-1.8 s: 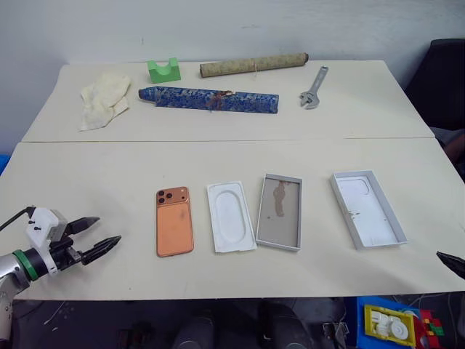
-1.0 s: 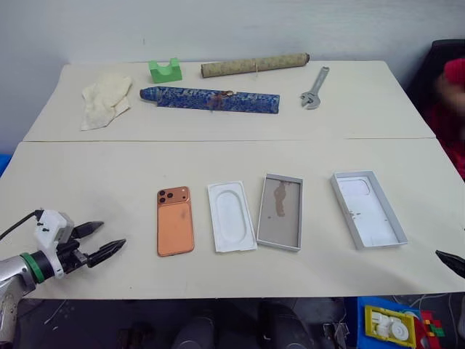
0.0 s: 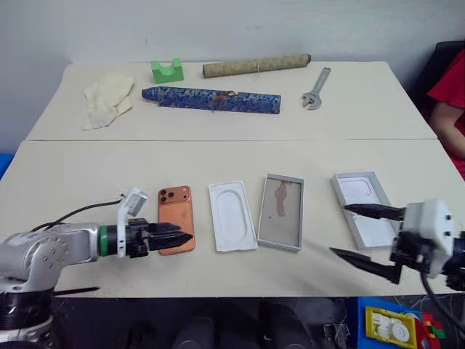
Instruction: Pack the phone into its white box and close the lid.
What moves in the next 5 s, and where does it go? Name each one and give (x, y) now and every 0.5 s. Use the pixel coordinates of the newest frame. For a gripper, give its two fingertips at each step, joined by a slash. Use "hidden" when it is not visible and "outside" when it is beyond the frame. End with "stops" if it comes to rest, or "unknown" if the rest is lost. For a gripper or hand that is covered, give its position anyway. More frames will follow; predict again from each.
white insert tray: (232, 217) (238, 215) (245, 213) (225, 207) (225, 202) (250, 201) (271, 209) (281, 217) stops
box base with grey interior: (280, 212) (284, 212) (289, 212) (288, 211) (283, 215) (282, 219) (283, 220) (281, 220) stops
white box lid: (369, 209) (372, 211) (375, 212) (369, 209) (365, 208) (368, 209) (368, 209) (367, 208) (362, 206) stops
left gripper: (193, 236)/(182, 228) (214, 232)/(207, 228) (235, 228)/(233, 229) (208, 223)/(206, 226) (209, 220)/(207, 222) (233, 219)/(230, 221) (253, 225)/(251, 226) (266, 224)/(263, 226) (255, 213)/(249, 213) (231, 215)/(225, 205) (207, 216)/(200, 197)
right gripper: (329, 248)/(343, 207) (313, 251)/(326, 210) (296, 254)/(310, 213) (288, 259)/(295, 229) (274, 255)/(277, 243) (272, 261)/(275, 240) (294, 262)/(304, 227) (306, 254)/(323, 217) (284, 236)/(298, 202) (267, 220)/(275, 199) (250, 204)/(253, 195)

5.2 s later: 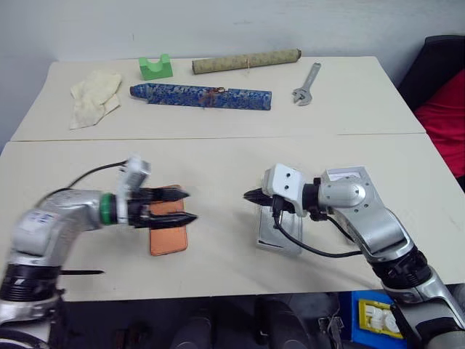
orange phone: (168, 220) (171, 219) (187, 220) (190, 215) (191, 214) (224, 211) (283, 210) (287, 209) (293, 209) (296, 210) (299, 212)
white insert tray: (280, 215) (284, 213) (288, 216) (291, 217) (291, 217) (295, 217) (291, 214) (293, 214) (294, 214) (294, 214) (298, 215)
box base with grey interior: (280, 217) (284, 215) (288, 217) (291, 219) (291, 218) (295, 218) (291, 215) (293, 215) (294, 214) stops
white box lid: (360, 205) (365, 207) (370, 209) (373, 212) (373, 212) (377, 212) (372, 207) (375, 209) (378, 209) (376, 209) (381, 212)
left gripper: (198, 217)/(190, 194) (154, 221)/(152, 222) (187, 227)/(179, 230) (193, 224)/(186, 228) (204, 230)/(200, 233) (233, 233)/(229, 235) (293, 233)/(288, 234) (306, 233)/(297, 233) (315, 233)/(304, 234) (291, 244)/(280, 228) (235, 235)/(239, 196)
right gripper: (243, 197)/(243, 194) (207, 214)/(208, 212) (203, 224)/(204, 222) (206, 224)/(207, 222) (211, 221)/(212, 217) (257, 213)/(261, 196) (311, 237)/(328, 204) (310, 236)/(329, 204) (307, 236)/(327, 205) (308, 232)/(330, 202) (341, 224)/(363, 220)

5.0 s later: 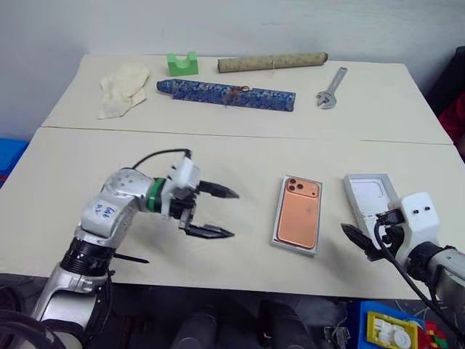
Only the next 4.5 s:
box base with grey interior: (298, 215) (289, 213) (289, 213) (289, 213) (289, 213) (291, 214) (296, 215) (290, 214) (308, 217) (306, 217)
white box lid: (381, 212) (370, 205) (329, 181) (267, 180) (242, 189) (258, 195) (277, 198) (289, 209) (308, 214) (306, 214)
left gripper: (235, 235)/(239, 196) (238, 210)/(243, 172) (235, 211)/(238, 174) (225, 206)/(226, 181) (216, 200)/(215, 193) (246, 193)/(246, 191) (266, 199)/(266, 197) (268, 181)/(268, 179) (284, 213)/(283, 211) (282, 209)/(282, 207)
right gripper: (341, 224)/(363, 220) (345, 222)/(358, 217) (315, 199)/(323, 197) (264, 196)/(270, 196) (239, 195)/(245, 198) (255, 201)/(260, 204) (294, 210)/(298, 214) (311, 225)/(313, 225) (310, 233)/(312, 230) (313, 237)/(315, 235)

